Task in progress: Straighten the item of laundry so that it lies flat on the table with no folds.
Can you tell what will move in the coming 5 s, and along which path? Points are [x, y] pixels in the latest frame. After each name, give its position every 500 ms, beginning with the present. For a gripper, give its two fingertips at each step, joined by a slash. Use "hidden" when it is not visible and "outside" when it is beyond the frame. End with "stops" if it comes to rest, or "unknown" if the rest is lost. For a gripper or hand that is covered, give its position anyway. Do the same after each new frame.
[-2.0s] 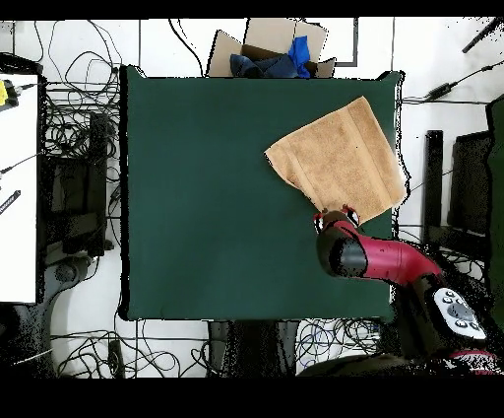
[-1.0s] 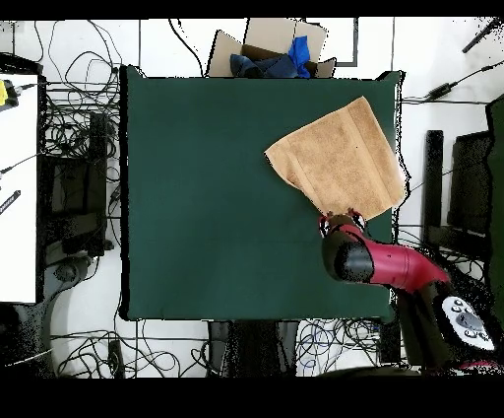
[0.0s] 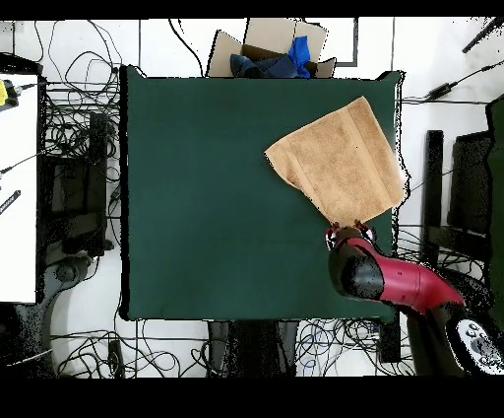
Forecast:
gripper: [337, 224]/[353, 221] [325, 220]/[341, 216] [316, 221]/[331, 217] [314, 222]/[328, 218] [313, 226]/[327, 222] [312, 227]/[326, 223] [316, 228]/[330, 224] [327, 229]/[342, 226] [331, 225]/[339, 224] [332, 221]/[332, 221] [332, 220]/[332, 220]

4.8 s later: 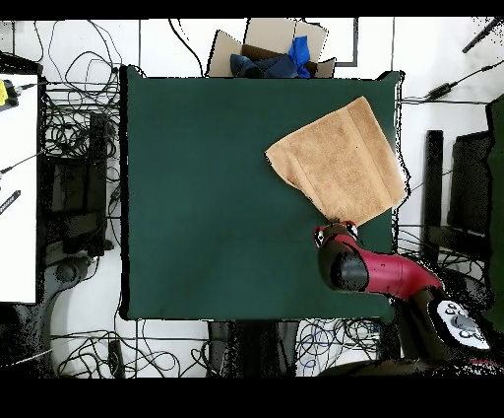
tan towel: [341, 163] [341, 163] [341, 163] [341, 163] [341, 163] [341, 163] [341, 163] [341, 163] [337, 165] [309, 175] [285, 182]
gripper: [332, 220]/[332, 220] [329, 216]/[329, 216] [322, 211]/[322, 211] [322, 211]/[322, 211] [317, 214]/[330, 209] [320, 214]/[333, 210] [327, 212]/[327, 212] [327, 212]/[327, 212] [325, 214]/[325, 214] [287, 207]/[287, 207] [255, 208]/[255, 208]

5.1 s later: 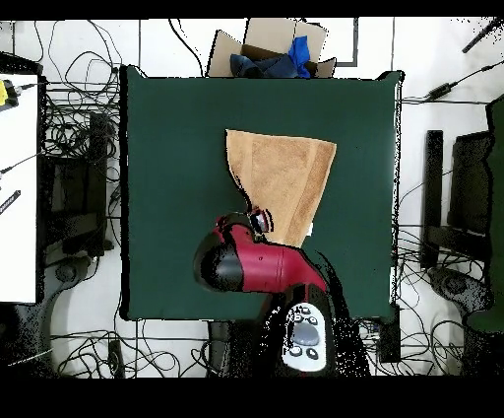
gripper: [253, 209]/[253, 209] [252, 217]/[267, 213] [258, 219]/[272, 217] [258, 214]/[273, 212] [249, 197]/[264, 195] [247, 187]/[263, 186] [250, 191]/[264, 189] [247, 189]/[261, 189] [250, 182]/[264, 182] [261, 179]/[275, 179] [264, 171]/[279, 171]

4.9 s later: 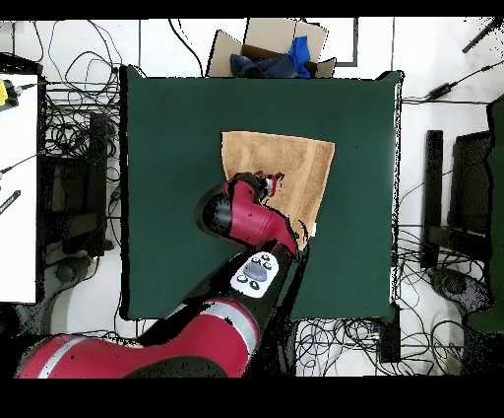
gripper: [265, 172]/[279, 173] [261, 168]/[276, 169] [254, 171]/[269, 171] [247, 164]/[262, 164] [239, 161]/[253, 161] [235, 161]/[250, 160] [238, 161]/[253, 160] [242, 157]/[257, 157] [241, 161]/[256, 162] [243, 169]/[258, 171] [223, 178]/[237, 178]

